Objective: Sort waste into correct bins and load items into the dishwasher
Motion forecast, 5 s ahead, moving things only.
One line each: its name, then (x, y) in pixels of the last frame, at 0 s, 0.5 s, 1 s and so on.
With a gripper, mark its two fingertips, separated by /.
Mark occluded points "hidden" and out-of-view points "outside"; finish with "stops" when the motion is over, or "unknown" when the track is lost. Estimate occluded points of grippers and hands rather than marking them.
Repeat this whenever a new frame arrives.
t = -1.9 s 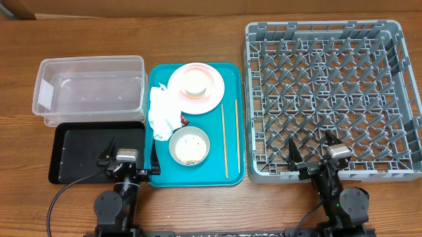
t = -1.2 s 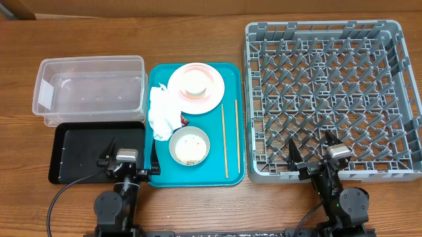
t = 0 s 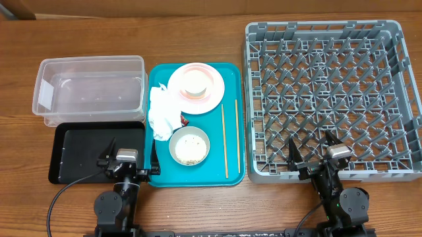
robot's left gripper: (117, 138)/(153, 140) (117, 138)/(153, 140) (116, 137)/(153, 139) (105, 133)/(146, 136) (141, 115)/(156, 113) (155, 108)/(176, 106) (155, 106)/(174, 103) (157, 110)/(177, 108) (165, 113)/(168, 113) (160, 105)/(166, 104) (161, 108)/(172, 107)

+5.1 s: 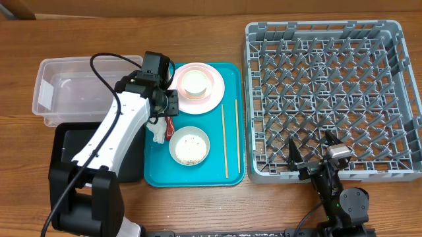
crumpled white napkin: (159, 118) (159, 122) (152, 107) (125, 91) (105, 93) (115, 91) (119, 90) stops
red wrapper: (168, 121) (168, 122) (168, 122) (168, 122) (168, 122) (168, 122) (168, 122) (168, 122) (168, 122) (171, 111) (133, 92)
robot's left gripper: (159, 109)/(173, 107) (166, 123)/(166, 123) (160, 101)/(160, 101) (118, 78)/(118, 77) (93, 98)/(110, 91) (113, 90)/(129, 83) (161, 106)/(178, 104) (168, 116)/(180, 115) (171, 123)/(178, 122) (173, 104)/(173, 104) (129, 80)/(129, 80)

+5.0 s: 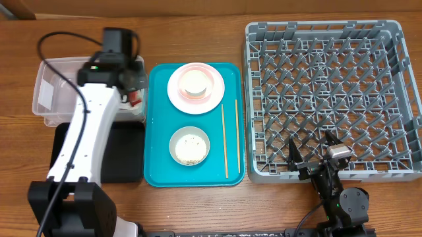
red wrapper: (133, 92) (114, 103) (114, 102) (112, 104) hidden hidden (112, 104) stops
grey bowl: (189, 145) (189, 145) (189, 145) (189, 145) (189, 145) (189, 145) (189, 145) (186, 145) (163, 142) (115, 140) (106, 134)
white rice: (190, 149) (190, 149) (190, 149) (190, 149) (190, 149) (190, 149) (190, 149) (187, 148) (163, 146) (113, 147) (104, 147)
robot's left gripper: (129, 80)/(129, 80) (109, 93)/(109, 93) (108, 89)/(109, 89) (98, 92)/(120, 83) (160, 108)/(175, 105) (208, 143)/(220, 146) (205, 147)/(214, 149) (207, 151)/(207, 151) (181, 139)/(181, 139) (121, 129)/(121, 129) (109, 128)/(109, 127)

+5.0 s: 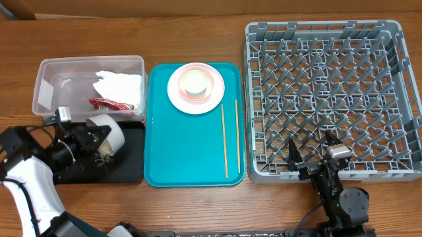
grey bowl: (106, 134) (98, 130) (104, 128) (107, 127) (124, 122) (167, 126) (176, 146) (179, 148) stops
white rice: (104, 147) (96, 161) (99, 159) (99, 159) (97, 158) stops
robot's left gripper: (109, 128)/(109, 127) (97, 127)/(97, 127) (97, 125)/(97, 125) (97, 124)/(96, 124) (118, 109)/(118, 109) (184, 125)/(184, 125) (198, 151)/(198, 151) (193, 149)/(200, 150) (187, 111)/(196, 110) (130, 83)/(154, 66) (100, 82)/(120, 57)
robot's right gripper: (291, 139)/(325, 131) (291, 139)/(325, 131) (291, 139)/(325, 131) (291, 139)/(325, 131) (291, 139)/(325, 131) (291, 139)/(325, 131) (291, 139)/(325, 131) (296, 136)/(331, 130) (299, 134)/(332, 129) (294, 137)/(325, 132) (288, 102)/(321, 97)

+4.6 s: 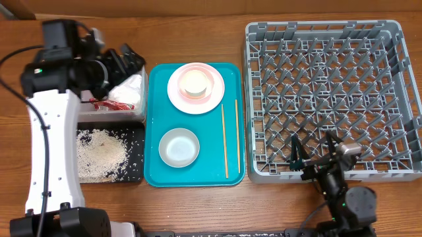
wooden chopstick: (224, 141) (224, 141) (224, 141) (224, 141) (224, 141) (224, 141) (224, 141) (224, 141) (219, 165) (211, 208) (210, 227)
robot's left gripper: (119, 80)/(143, 60) (99, 82)/(120, 57) stops
robot's right gripper: (294, 137)/(326, 131) (270, 96)/(301, 93) (198, 128)/(209, 125) (215, 122)/(224, 121) (219, 127)/(227, 126) (219, 132)/(224, 132) (222, 132)/(226, 132) (222, 131)/(225, 130) (222, 120)/(222, 120) (248, 90)/(248, 90) (214, 145)/(221, 139)

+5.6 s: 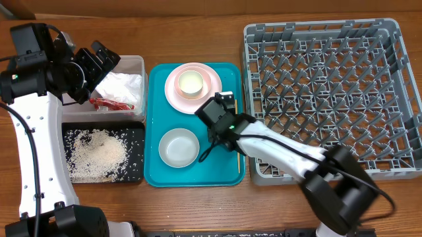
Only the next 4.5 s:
white cup: (191, 83) (191, 83) (191, 83) (191, 83) (191, 83) hidden hidden hidden hidden (288, 38)
robot's right gripper: (217, 126)/(230, 124) (220, 127)/(236, 126) (223, 129)/(240, 128) (220, 125)/(238, 123) (201, 106)/(218, 100) (180, 80)/(194, 70) (184, 95)/(191, 88) (187, 91)/(187, 91) (206, 53)/(207, 53) (291, 35)/(291, 35)

